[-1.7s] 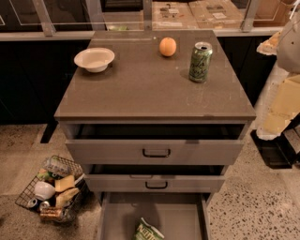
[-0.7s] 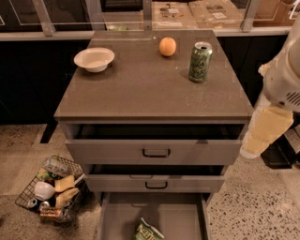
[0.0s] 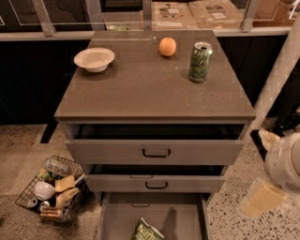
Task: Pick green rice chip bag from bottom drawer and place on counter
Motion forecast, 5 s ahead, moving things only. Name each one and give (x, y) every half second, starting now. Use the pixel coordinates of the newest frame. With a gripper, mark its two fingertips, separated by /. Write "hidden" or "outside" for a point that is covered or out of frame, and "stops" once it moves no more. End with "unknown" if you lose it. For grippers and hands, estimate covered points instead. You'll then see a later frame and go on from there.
robot gripper: (260, 131)/(242, 212) (253, 166)/(237, 233) (245, 178)/(230, 238) (235, 180)/(221, 238) (226, 182)/(212, 238) (210, 197)/(197, 238) (195, 212)/(182, 238) (180, 219)/(168, 238) (176, 215)/(164, 238) (174, 213)/(162, 238) (170, 209)/(156, 238)

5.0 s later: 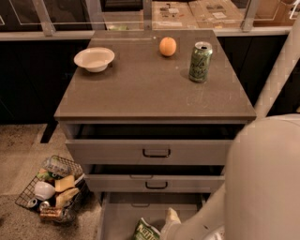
green chip bag: (146, 235) (146, 235) (146, 235) (146, 235) (146, 235) (144, 236) (139, 238) (137, 238) (136, 238) stops
robot gripper: (170, 209)/(156, 238) (161, 210)/(148, 238) (157, 214)/(146, 238) (156, 219)/(145, 238) (153, 224)/(144, 238) (146, 229)/(140, 238) (140, 234)/(137, 238) (137, 237)/(136, 238) (136, 238)/(135, 238) (136, 238)/(135, 238) (133, 238)/(132, 238)

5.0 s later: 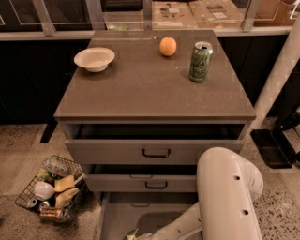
green chip bag: (134, 238) (131, 238) (134, 238) (141, 238) (148, 238) (148, 238) (151, 233) (158, 213) (158, 188) (159, 173) (157, 169)
robot gripper: (133, 238)/(132, 238) (131, 236)/(129, 238) (135, 236)/(133, 238) (143, 238)/(140, 238) (150, 238)/(147, 238) (152, 237)/(148, 238) (157, 228)/(152, 237) (164, 209)/(158, 219) (165, 184)/(159, 194) (164, 165)/(160, 176) (161, 160)/(158, 171)

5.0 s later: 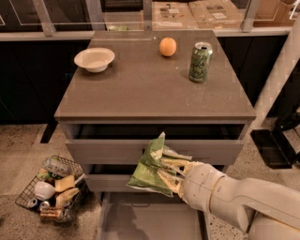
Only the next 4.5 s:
green chip bag: (157, 169) (148, 160) (140, 152) (132, 135) (125, 99) (128, 74) (131, 49) (132, 32) (130, 33) (137, 77)
robot gripper: (161, 160)/(158, 171) (152, 152)/(149, 164) (143, 144)/(140, 156) (135, 126)/(131, 138) (129, 87)/(125, 99) (132, 60)/(128, 71) (134, 33)/(131, 44) (134, 16)/(131, 27) (132, 18)/(129, 29) (146, 5)/(131, 55)

